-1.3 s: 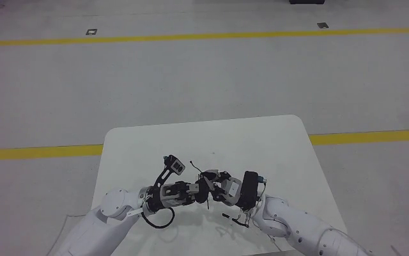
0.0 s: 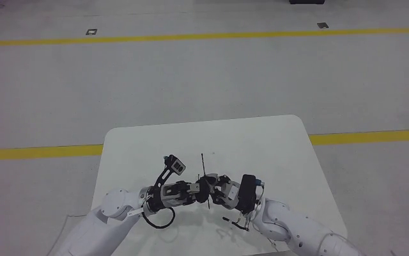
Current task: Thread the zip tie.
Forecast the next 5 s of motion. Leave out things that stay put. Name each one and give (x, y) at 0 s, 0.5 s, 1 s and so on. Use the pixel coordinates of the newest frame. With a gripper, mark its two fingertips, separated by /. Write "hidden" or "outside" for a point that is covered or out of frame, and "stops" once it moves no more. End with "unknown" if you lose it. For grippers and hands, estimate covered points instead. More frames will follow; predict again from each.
robot's right gripper: (200, 177)/(200, 176) (200, 178)/(200, 177) (201, 181)/(206, 170) (199, 193)/(215, 160) (202, 181)/(211, 163) (202, 176)/(208, 165) (202, 176)/(206, 166) (203, 173)/(203, 172) (203, 175)/(203, 174) stops

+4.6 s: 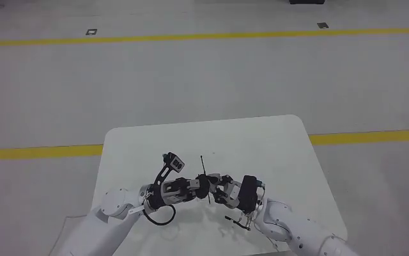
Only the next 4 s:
black zip tie: (206, 179) (206, 179) (206, 179) (205, 180) (202, 181) (201, 181) (198, 181) (196, 182) (195, 175)
robot's left gripper: (209, 183)/(209, 182) (209, 178)/(208, 178) (208, 175)/(208, 175) (208, 175)/(207, 175) (204, 177)/(204, 177) (204, 177)/(204, 177) (200, 178)/(200, 178) (199, 178)/(198, 178) (198, 172)/(198, 172)
robot's right gripper: (203, 176)/(203, 176) (202, 177)/(203, 177) (202, 179)/(202, 178) (201, 179)/(201, 179) (206, 191)/(221, 163) (210, 194)/(230, 159) (238, 183)/(257, 156) (244, 181)/(264, 154) (244, 181)/(264, 154)

